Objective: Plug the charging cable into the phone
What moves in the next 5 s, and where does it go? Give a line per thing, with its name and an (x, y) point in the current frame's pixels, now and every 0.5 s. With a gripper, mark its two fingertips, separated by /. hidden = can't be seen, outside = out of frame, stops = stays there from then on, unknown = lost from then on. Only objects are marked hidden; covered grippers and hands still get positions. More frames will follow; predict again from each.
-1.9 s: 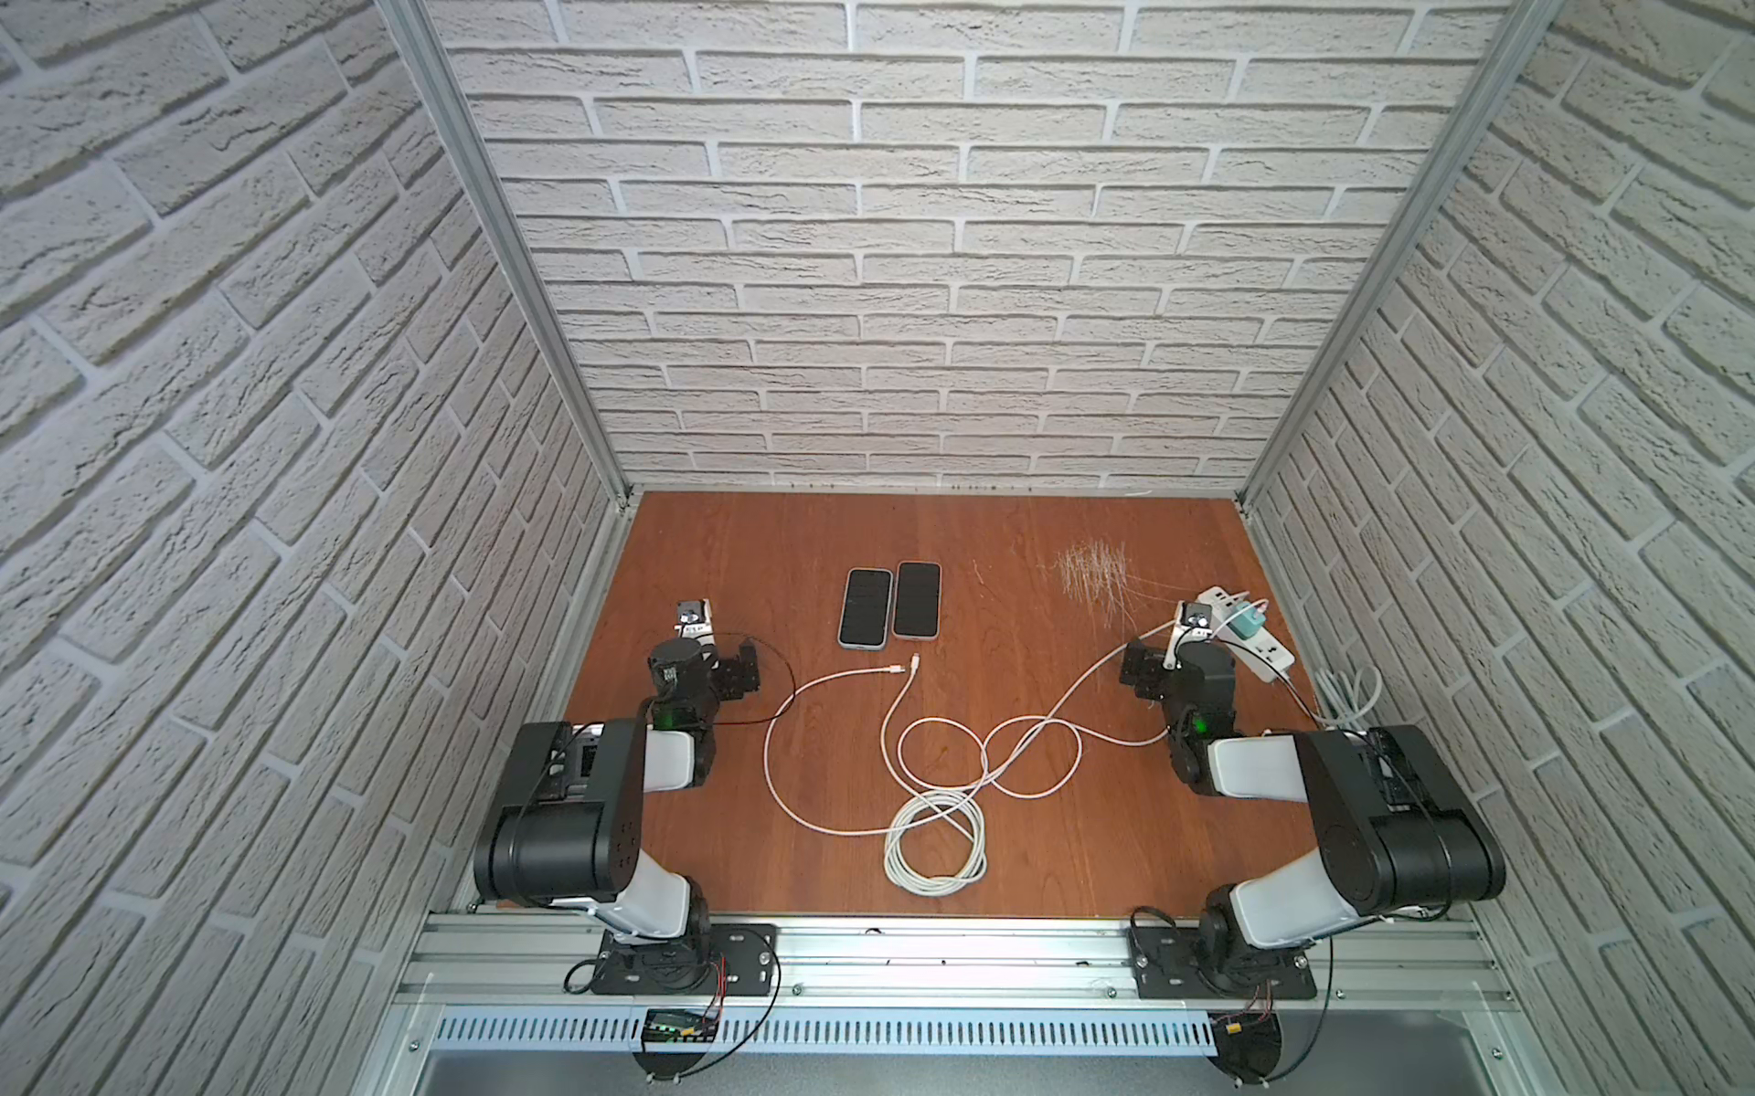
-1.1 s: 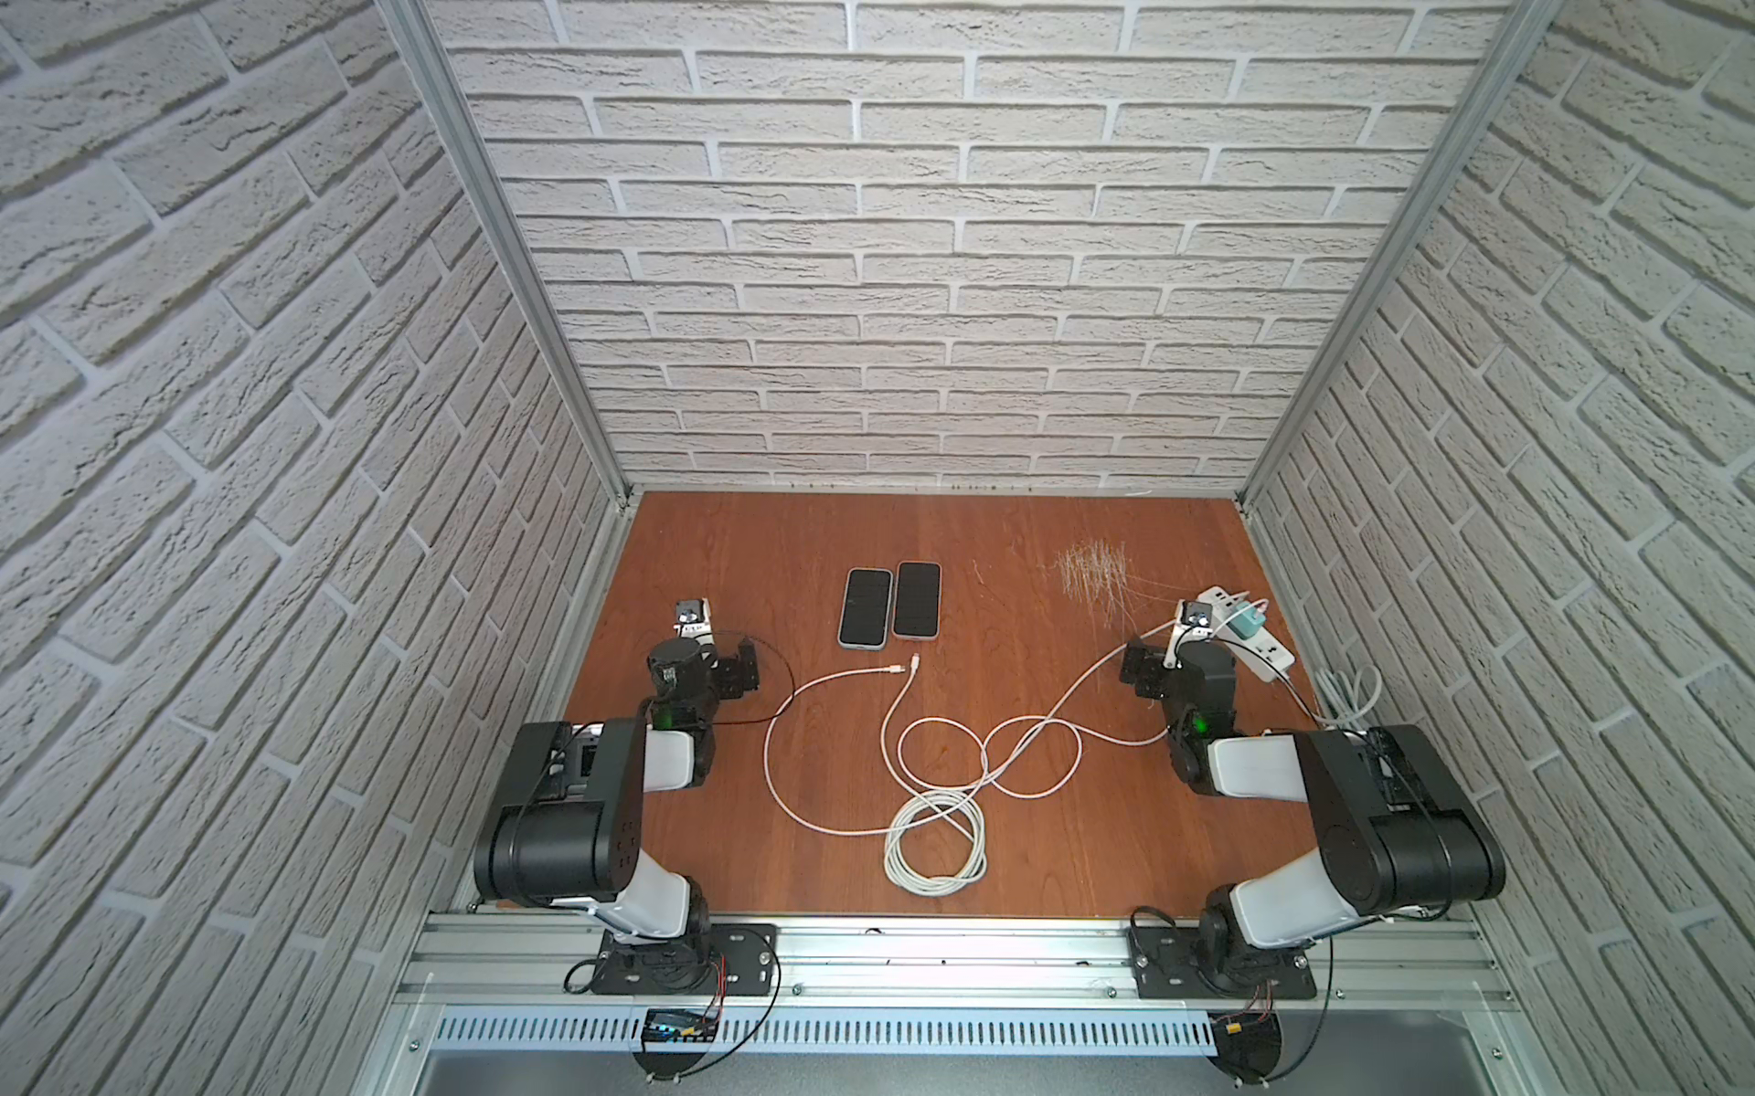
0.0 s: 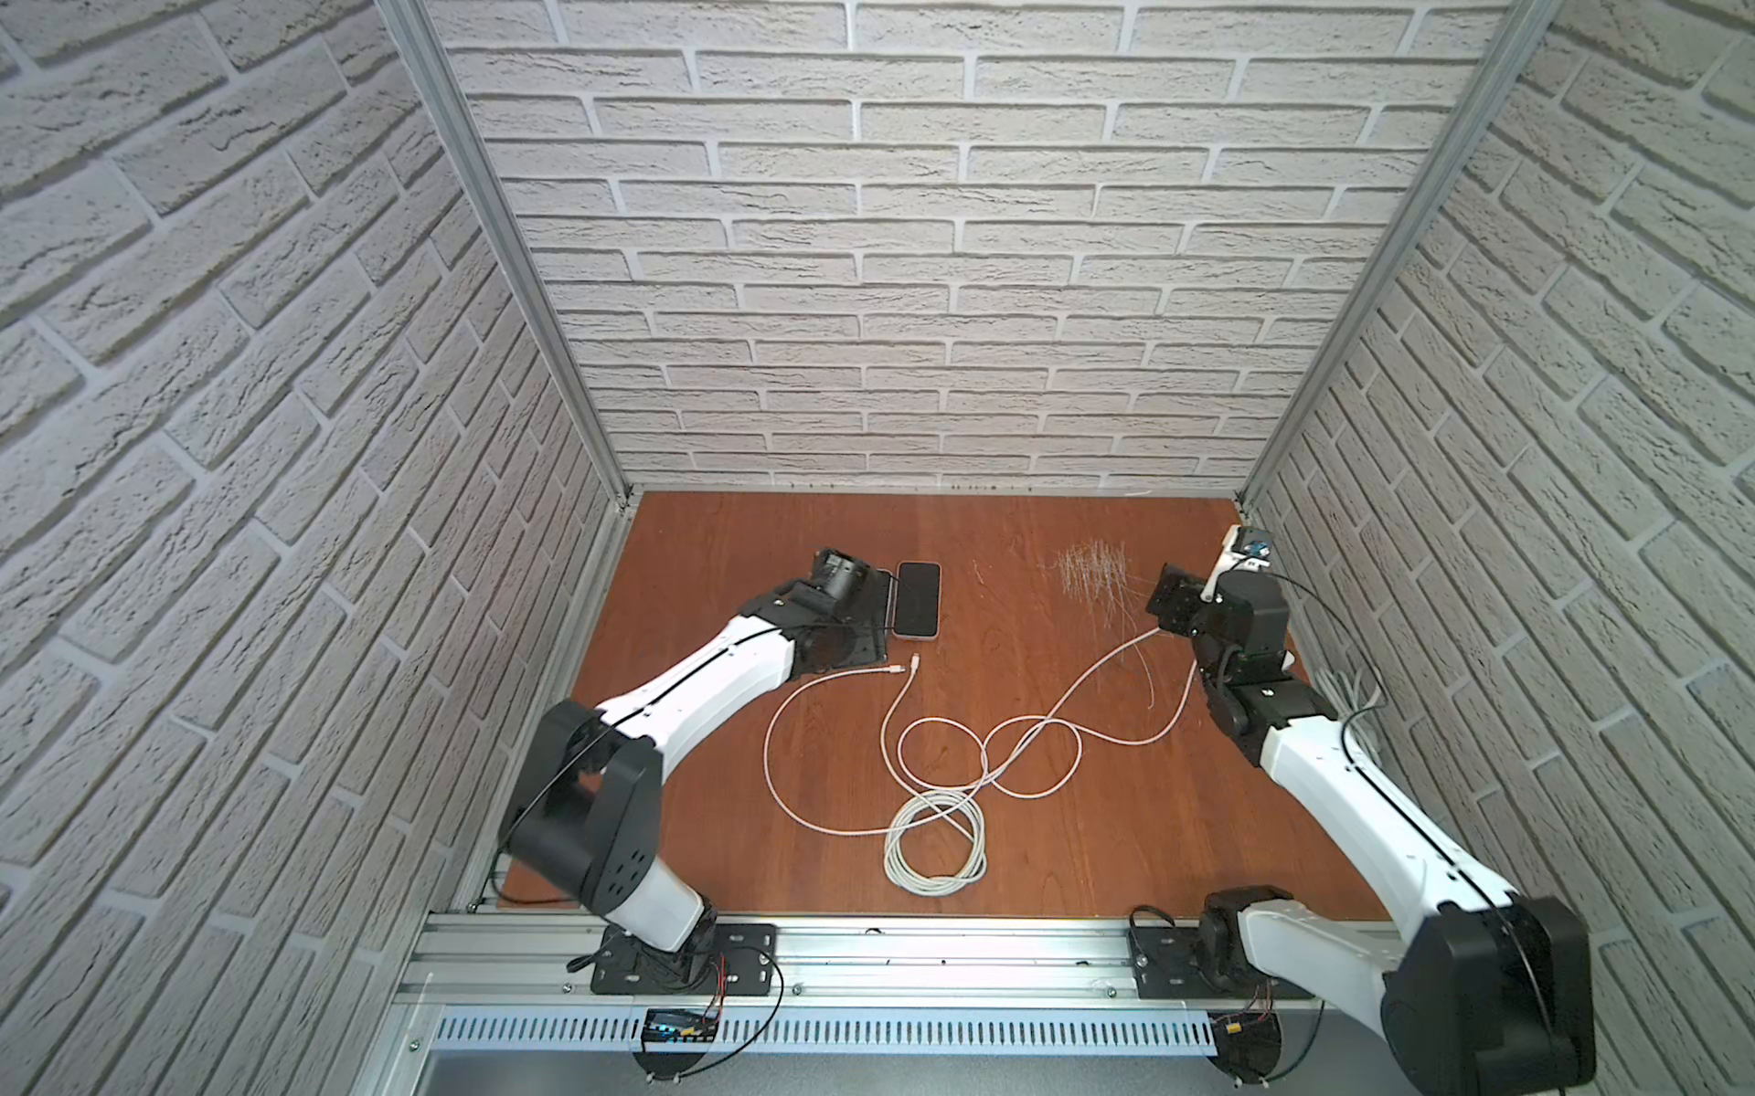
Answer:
robot's left gripper: (828, 650)/(877, 642) (878, 695)/(920, 697) (888, 710)/(907, 710) (904, 695)/(909, 695) (936, 680)/(940, 681) (945, 675)/(949, 677) (943, 674)/(947, 676) (943, 674)/(947, 676) (944, 675)/(948, 676) (892, 661)/(956, 676) (873, 582)/(929, 575)
robot's right gripper: (1169, 568)/(1228, 587) (1147, 629)/(1196, 645) (1133, 636)/(1176, 648) (1092, 628)/(1125, 636) (994, 641)/(1007, 640) (959, 647)/(971, 647) (956, 633)/(962, 633) (955, 628)/(960, 628) (956, 624)/(958, 623) (957, 625)/(959, 624) (974, 645)/(977, 645)

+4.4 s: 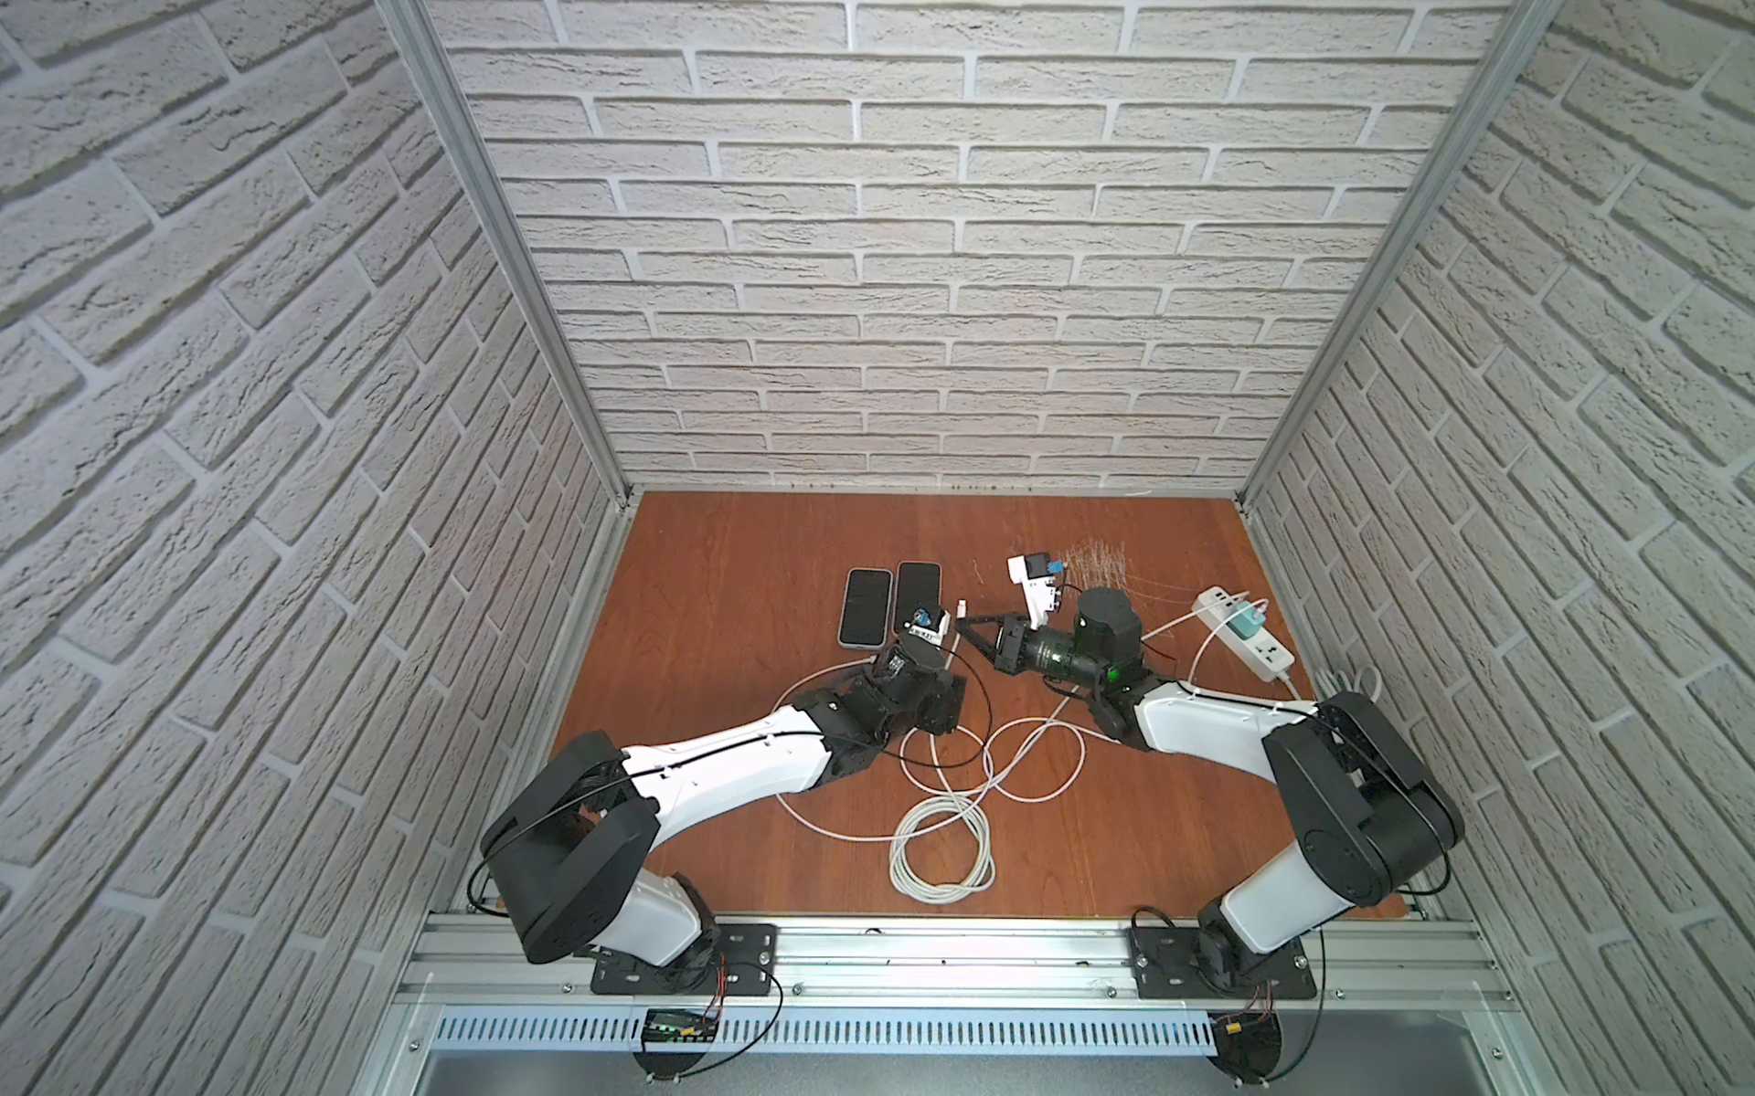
robot's left gripper: (914, 666)/(961, 682) (859, 578)/(919, 569) (894, 589)/(946, 584) (898, 598)/(949, 595) (893, 599)/(943, 598) (891, 599)/(942, 598) (892, 596)/(942, 597) (897, 601)/(942, 603) (893, 605)/(939, 605) (883, 557)/(932, 543) (888, 583)/(937, 568)
robot's right gripper: (956, 624)/(958, 623) (973, 645)/(975, 645) (974, 646)/(978, 646) (974, 646)/(977, 646) (974, 647)/(977, 647) (974, 647)/(977, 647) (974, 647)/(977, 647) (974, 646)/(977, 646) (973, 646)/(976, 646) (942, 655)/(944, 654) (930, 659)/(933, 658)

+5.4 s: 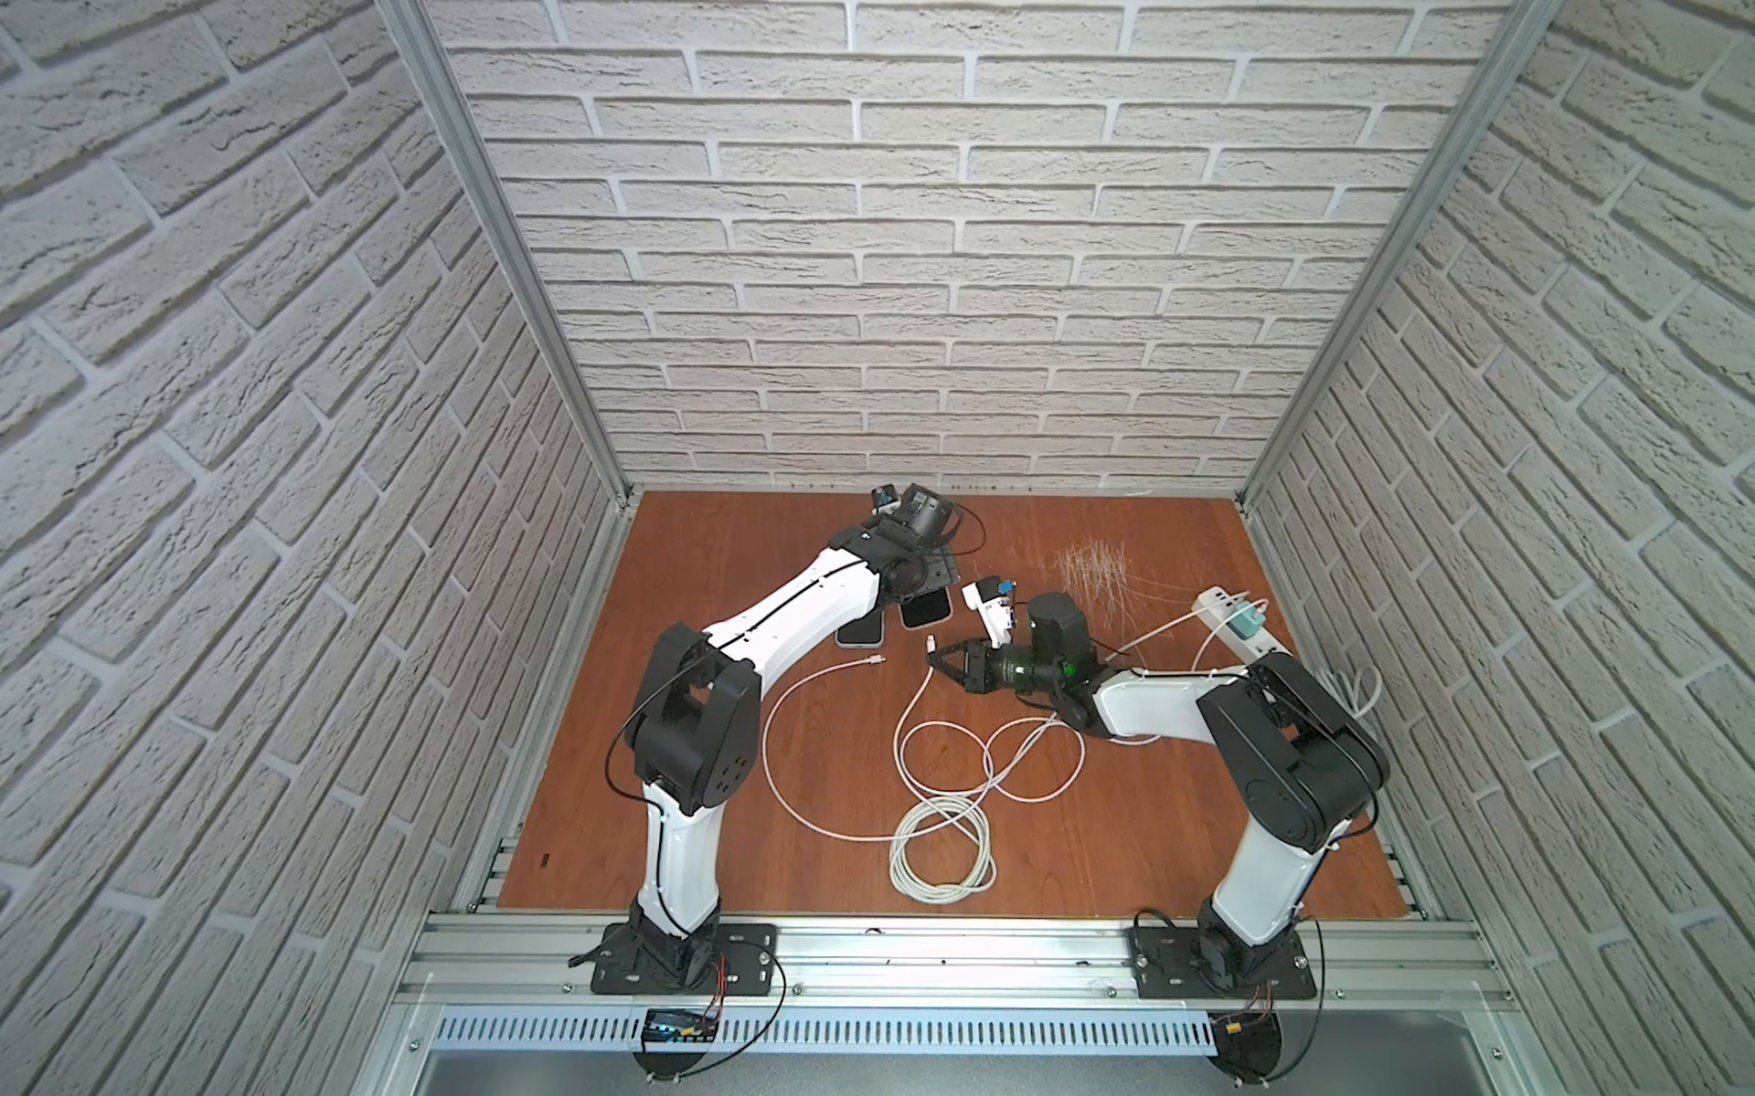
black smartphone: (919, 589) (919, 600) (919, 600) (919, 600) (919, 602) (919, 604) (918, 610) (918, 619) stops
robot's left gripper: (893, 580)/(942, 564) (895, 591)/(945, 577) (897, 586)/(947, 571) (896, 591)/(946, 577) (897, 591)/(946, 577) (897, 593)/(947, 580) (896, 596)/(946, 583) (895, 607)/(945, 594) (899, 617)/(949, 606) stops

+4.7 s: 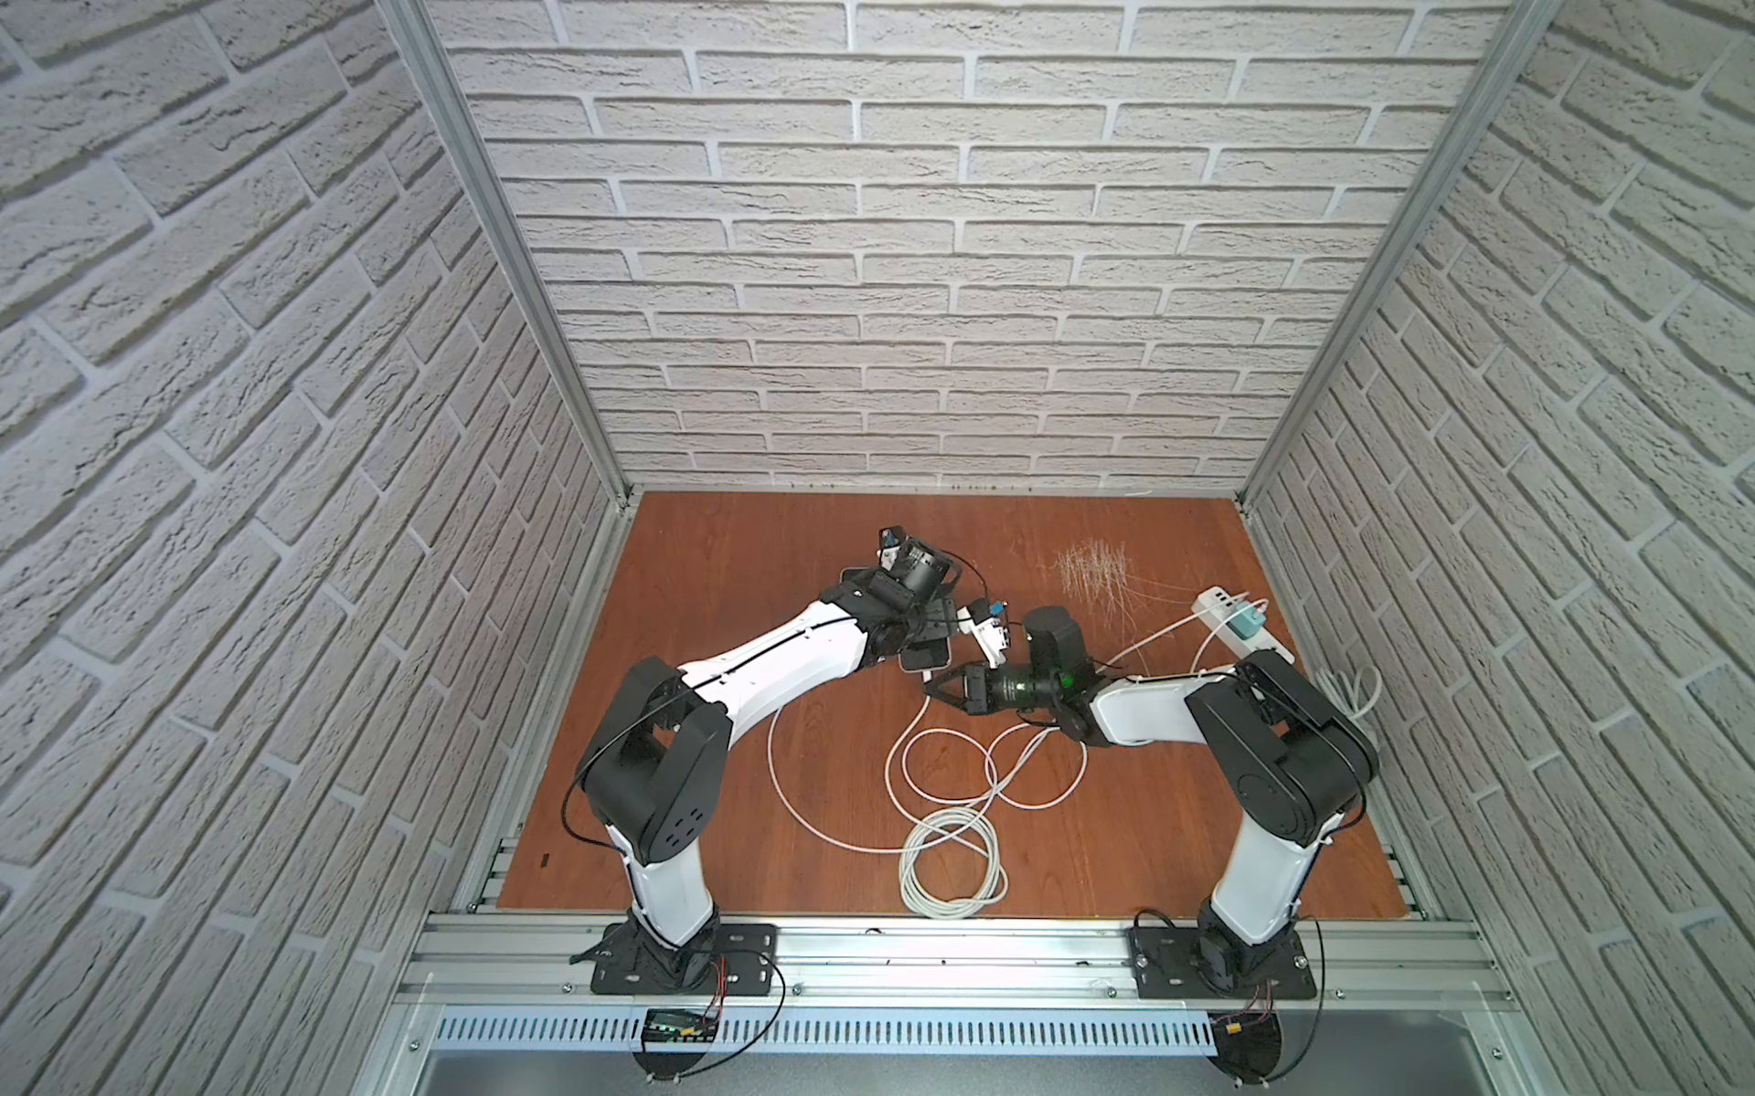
black smartphone: (924, 630) (924, 630) (924, 630) (914, 625) (930, 621) (987, 655) (1001, 685) stops
robot's left gripper: (899, 622)/(950, 612) (900, 620)/(952, 612) (901, 620)/(952, 611) (886, 618)/(937, 609) (906, 605)/(955, 611) (973, 633)/(1008, 667) (994, 662)/(1015, 706) (995, 647)/(1023, 702) (849, 581)/(903, 595) (795, 682)/(845, 684) (805, 680)/(843, 679)
robot's right gripper: (927, 685)/(929, 685) (928, 683)/(930, 682) (929, 682)/(932, 681) (928, 653)/(940, 648) (985, 673)/(1002, 661) (1046, 719)/(1063, 701) (1050, 729)/(1067, 713) stops

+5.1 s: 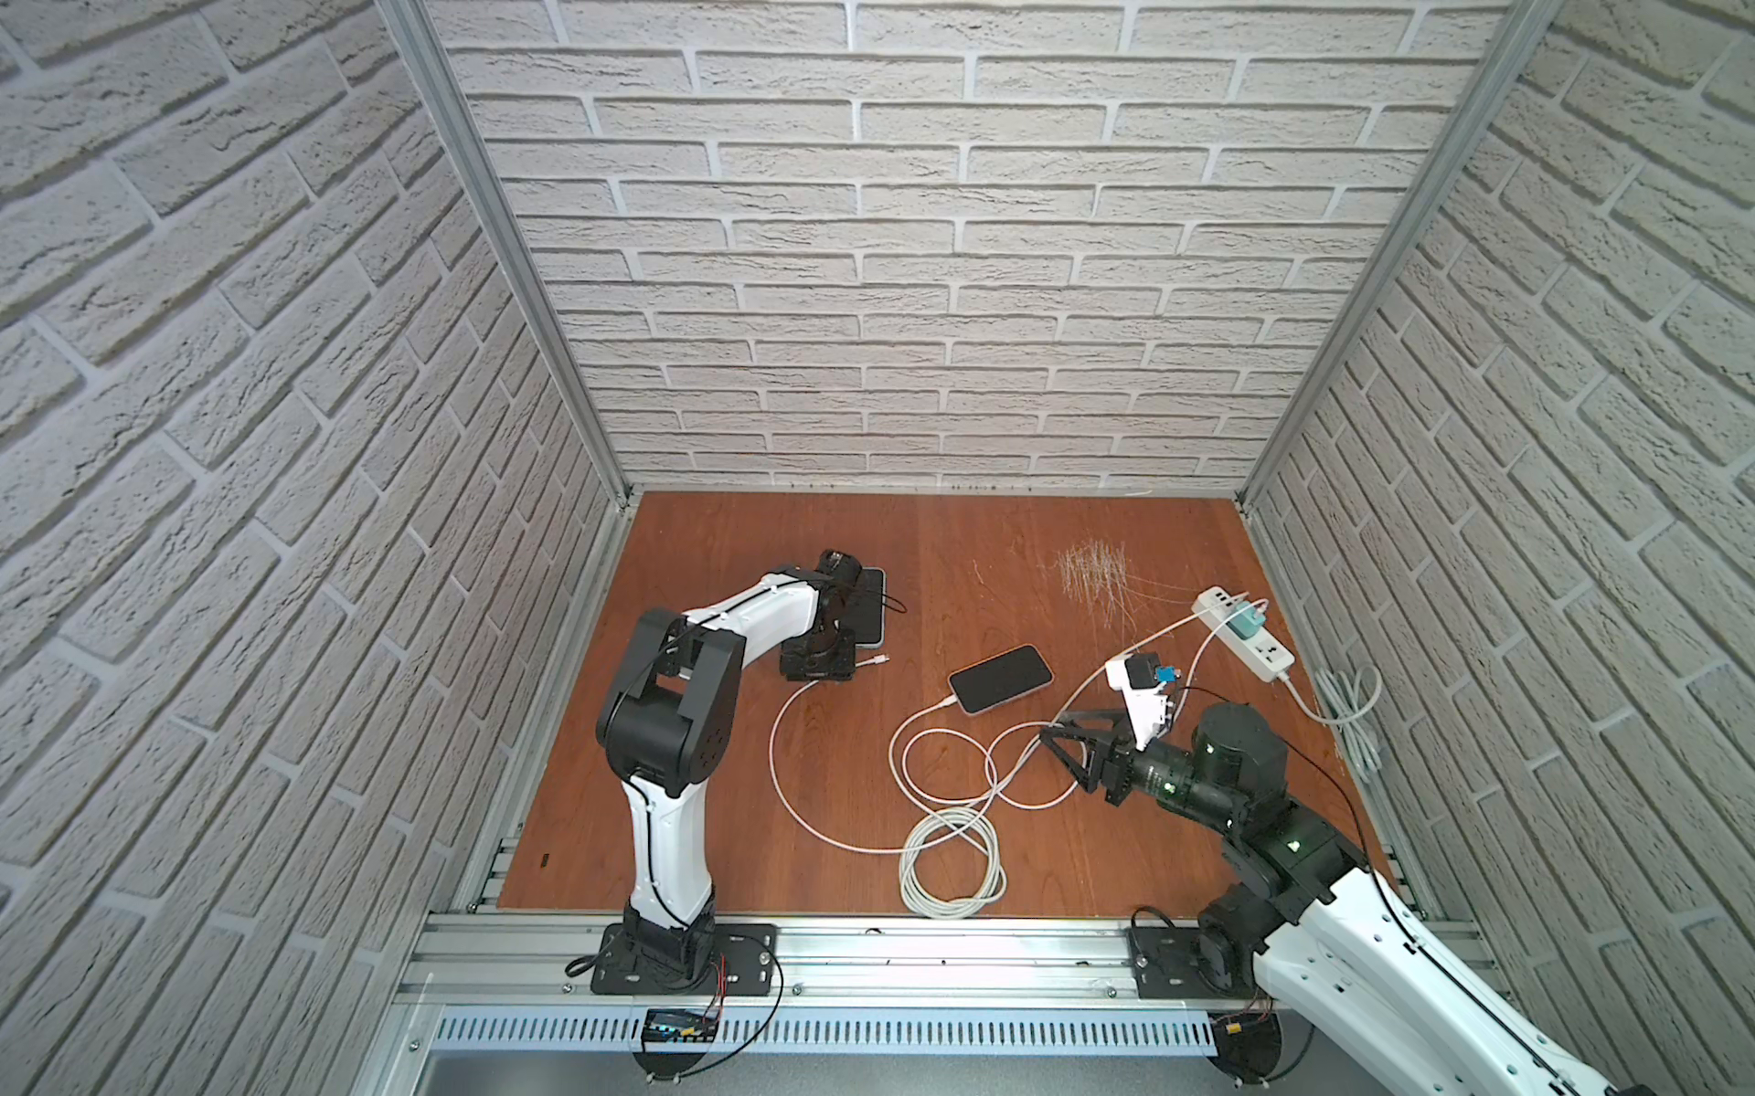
robot's left gripper: (811, 681)/(841, 680) (843, 699)/(846, 699) (861, 710)/(864, 711) (881, 690)/(884, 690) (884, 687)/(887, 688) (886, 683)/(889, 683) (886, 684)/(889, 684) (888, 683)/(891, 683) (888, 683)/(891, 683) (889, 683)/(892, 683) (858, 682)/(914, 682)
robot's right gripper: (1041, 733)/(1060, 718) (1040, 733)/(1060, 719) (1035, 727)/(1055, 716) (984, 671)/(1002, 670) (922, 626)/(936, 627) (904, 620)/(914, 622) stops

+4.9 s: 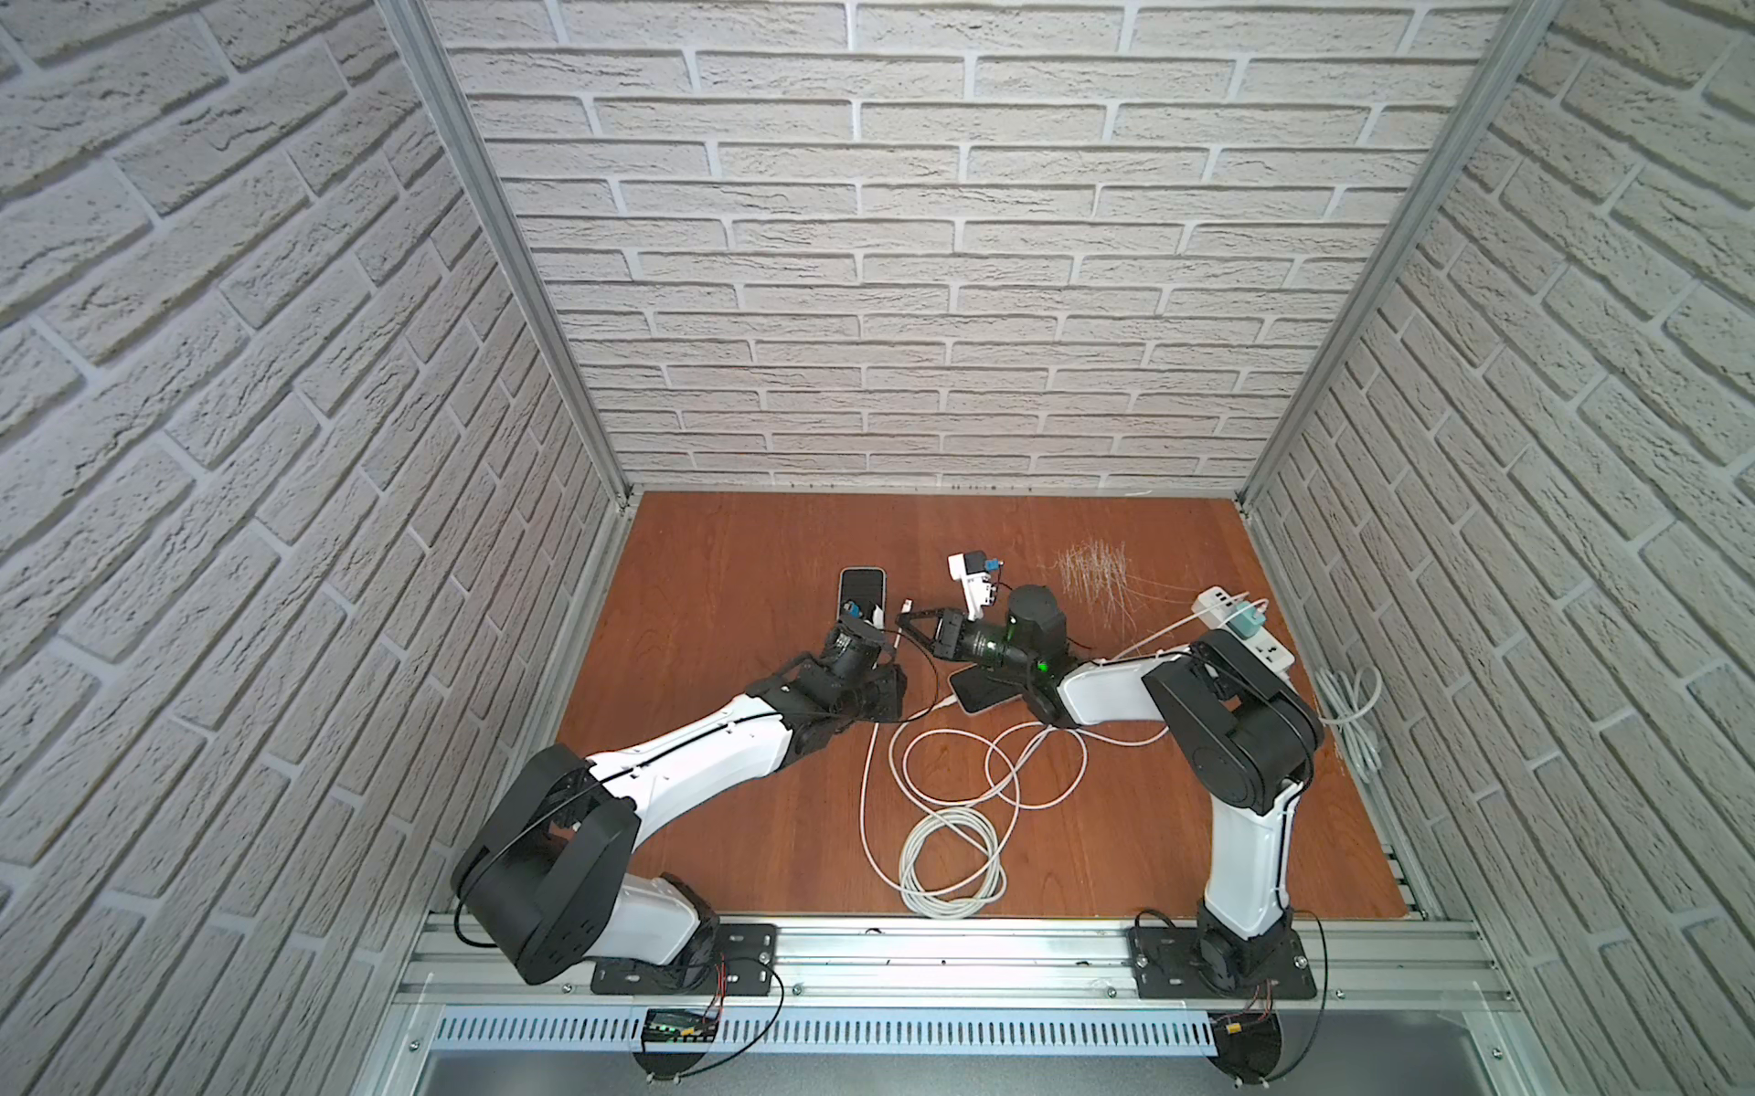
black smartphone with light rim: (861, 608) (861, 608) (861, 608) (861, 608) (861, 608) (861, 608) (873, 579) (884, 570) (894, 580) stops
robot's left gripper: (876, 683)/(905, 684) (798, 620)/(859, 602) (821, 620)/(878, 610) (839, 618)/(896, 615) (833, 614)/(888, 612) (840, 612)/(885, 609) (841, 596)/(890, 589) (858, 561)/(909, 547) (874, 570)/(926, 562) stops
robot's right gripper: (897, 618)/(899, 619) (916, 636)/(918, 635) (918, 637)/(920, 636) (918, 640)/(920, 639) (918, 640)/(920, 640) (918, 640)/(920, 640) (913, 647)/(915, 647) (896, 660)/(898, 659) stops

